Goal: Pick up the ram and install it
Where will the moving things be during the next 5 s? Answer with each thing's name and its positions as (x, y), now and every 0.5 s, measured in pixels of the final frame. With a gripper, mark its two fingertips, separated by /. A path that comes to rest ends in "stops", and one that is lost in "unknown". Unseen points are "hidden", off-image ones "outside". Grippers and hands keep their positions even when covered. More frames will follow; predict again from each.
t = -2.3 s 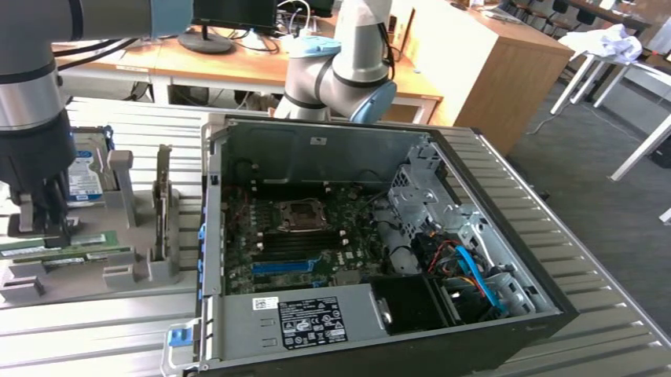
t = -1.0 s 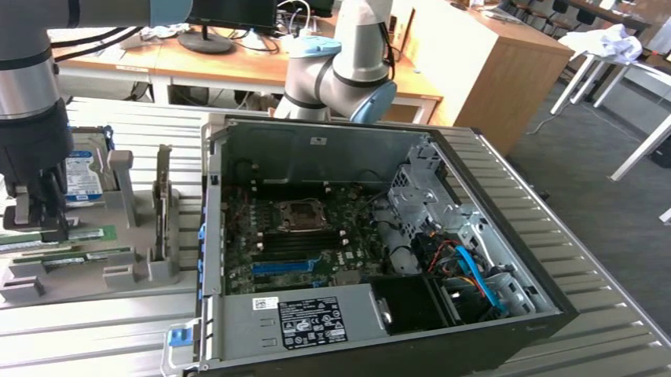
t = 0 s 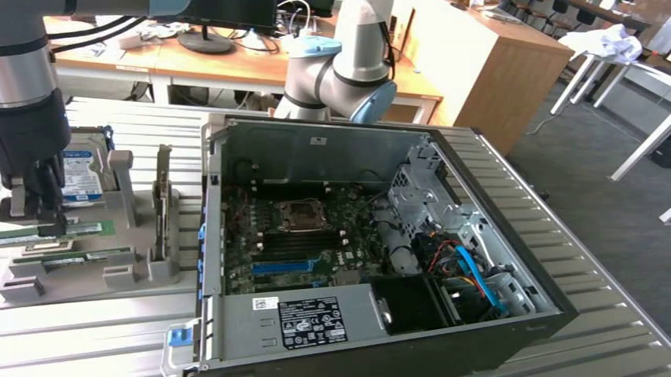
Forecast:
green RAM stick: (47, 234) (46, 231) (44, 228) (43, 225) (41, 222) (40, 218) (38, 216) (36, 213) (35, 210) stops
gripper: (56, 232)/(55, 234) (54, 229)/(54, 231) (53, 226)/(53, 228) (52, 224)/(51, 225) (51, 221)/(50, 223) (49, 218)/(49, 220) (48, 216)/(48, 217) (47, 213)/(46, 214) (45, 210)/(45, 212) (44, 207)/(43, 209) (43, 204)/(42, 206)

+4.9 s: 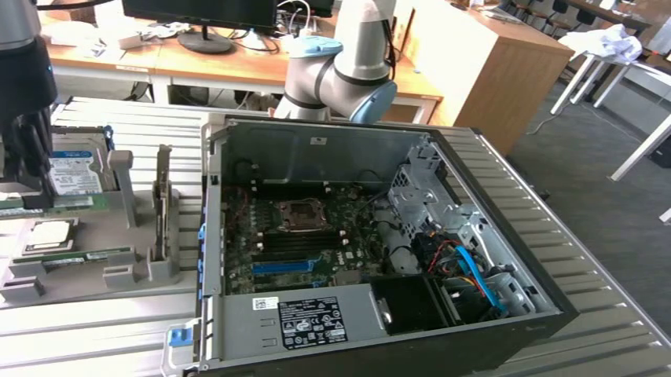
green RAM stick: (32, 206) (31, 204) (30, 202) (28, 199) (26, 195) (24, 191) (23, 187) (20, 183) (18, 178) stops
gripper: (43, 205)/(42, 206) (42, 202)/(41, 204) (41, 200)/(40, 201) (39, 197)/(39, 198) (38, 193)/(37, 195) (36, 189)/(35, 191) (34, 185)/(33, 187) (32, 181)/(31, 182) stops

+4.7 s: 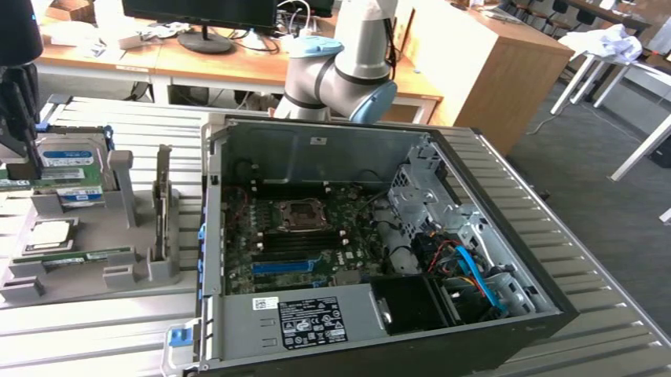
green RAM stick: (18, 178) (20, 177) (24, 177) (33, 178) (42, 178) (47, 179) (52, 179) (56, 180) (60, 181) (64, 181) (68, 181)
gripper: (30, 176)/(29, 178) (32, 176)/(31, 178) (37, 176)/(36, 178) (48, 176)/(48, 178) (56, 176)/(56, 178) (62, 177)/(62, 178) (67, 177)/(66, 178) (71, 177)/(71, 179) (75, 177)/(75, 179) (80, 177)/(79, 179) (84, 177)/(84, 179)

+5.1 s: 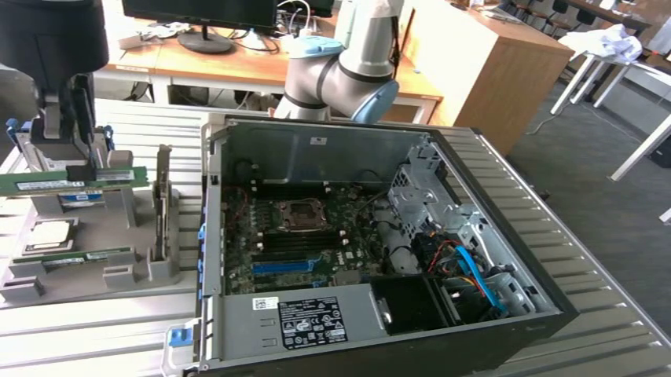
green RAM stick: (69, 181) (75, 182) (81, 182) (84, 182) (87, 182) (90, 182) (93, 182) (97, 182) (102, 182) (108, 182) (114, 182)
gripper: (85, 178)/(85, 179) (92, 178)/(91, 179) (97, 178)/(96, 179) (99, 178)/(99, 180) (102, 178)/(102, 180) (105, 178)/(105, 180) (109, 178)/(108, 180) (113, 178)/(113, 180) (117, 178)/(117, 180) (124, 179)/(124, 180) (130, 179)/(129, 180)

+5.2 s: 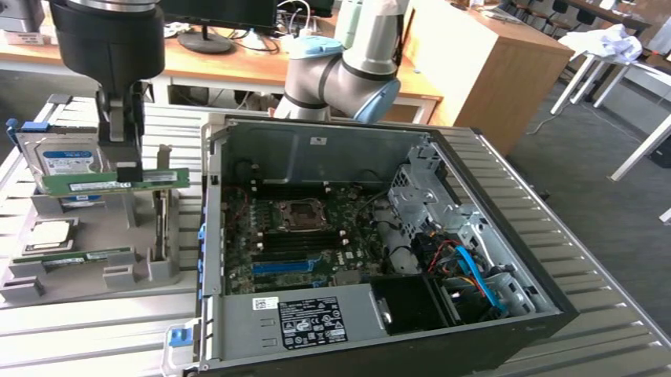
green RAM stick: (116, 182) (121, 182) (125, 182) (128, 182) (132, 182) (136, 182) (140, 182) (144, 182) (147, 182) (151, 183) (155, 183)
gripper: (132, 179)/(131, 180) (136, 179)/(136, 180) (140, 179)/(140, 180) (143, 179)/(143, 180) (147, 179)/(147, 180) (150, 179)/(150, 181) (153, 179)/(153, 181) (156, 179)/(156, 181) (160, 179)/(160, 181) (164, 179)/(164, 181) (169, 179)/(169, 181)

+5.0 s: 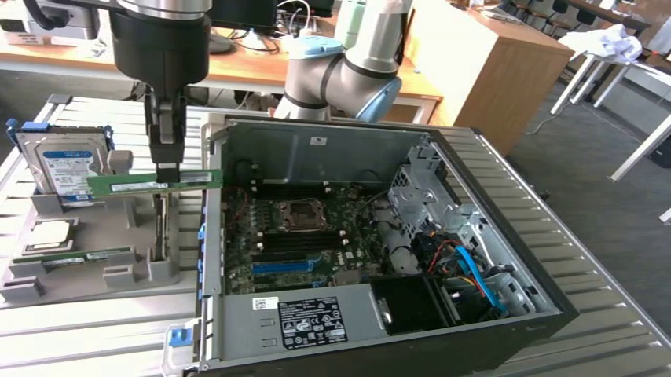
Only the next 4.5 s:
green RAM stick: (155, 183) (159, 183) (165, 183) (170, 183) (175, 183) (177, 183) (180, 183) (183, 183) stops
gripper: (169, 179)/(169, 181) (173, 180)/(173, 181) (178, 180)/(178, 181) (184, 180)/(184, 181) (187, 180)/(187, 181) (190, 180)/(190, 181) (192, 180)/(193, 181) (195, 180)/(195, 181) (198, 180)/(198, 181) (201, 180)/(201, 181)

